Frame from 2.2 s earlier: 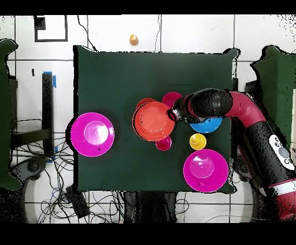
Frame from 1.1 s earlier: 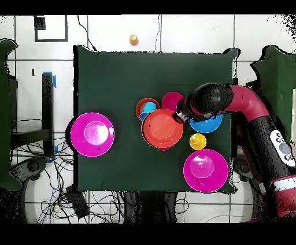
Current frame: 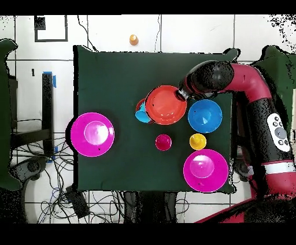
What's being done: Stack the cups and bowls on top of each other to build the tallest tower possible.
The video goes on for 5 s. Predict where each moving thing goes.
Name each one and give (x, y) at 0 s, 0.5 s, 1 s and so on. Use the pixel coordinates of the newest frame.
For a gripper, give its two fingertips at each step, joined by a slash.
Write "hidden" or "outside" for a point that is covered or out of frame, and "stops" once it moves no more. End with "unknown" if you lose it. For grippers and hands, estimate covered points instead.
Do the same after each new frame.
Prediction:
large orange bowl: (166, 105) (172, 100) (175, 101) (177, 102) (176, 102) (178, 100) (186, 85) (190, 81) stops
gripper: (178, 92)/(178, 92) (184, 88)/(184, 88) (187, 89)/(187, 89) (186, 92)/(190, 88) (183, 96)/(189, 90) (182, 98)/(188, 91) (167, 95)/(176, 89) (142, 104)/(153, 101) (137, 114)/(148, 113) (146, 113)/(157, 114) (150, 112)/(162, 113)

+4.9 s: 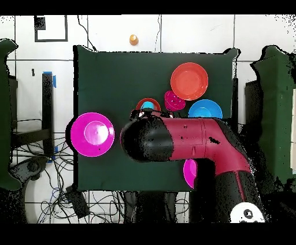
gripper: (149, 112)/(161, 113) (150, 116)/(162, 117) (151, 121)/(163, 122) (151, 121)/(163, 123) (150, 121)/(161, 123) (150, 123)/(161, 123) (151, 120)/(161, 120) (152, 118)/(162, 117) (151, 122)/(160, 122) (149, 125)/(158, 125) (155, 126)/(155, 126)

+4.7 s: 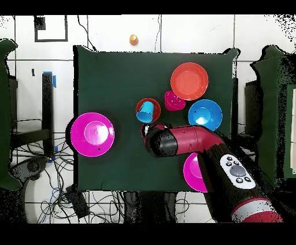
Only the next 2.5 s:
gripper: (151, 126)/(156, 126) (155, 127)/(155, 127) (152, 129)/(161, 129) (155, 131)/(164, 131) (154, 134)/(162, 134) (153, 135)/(162, 135)

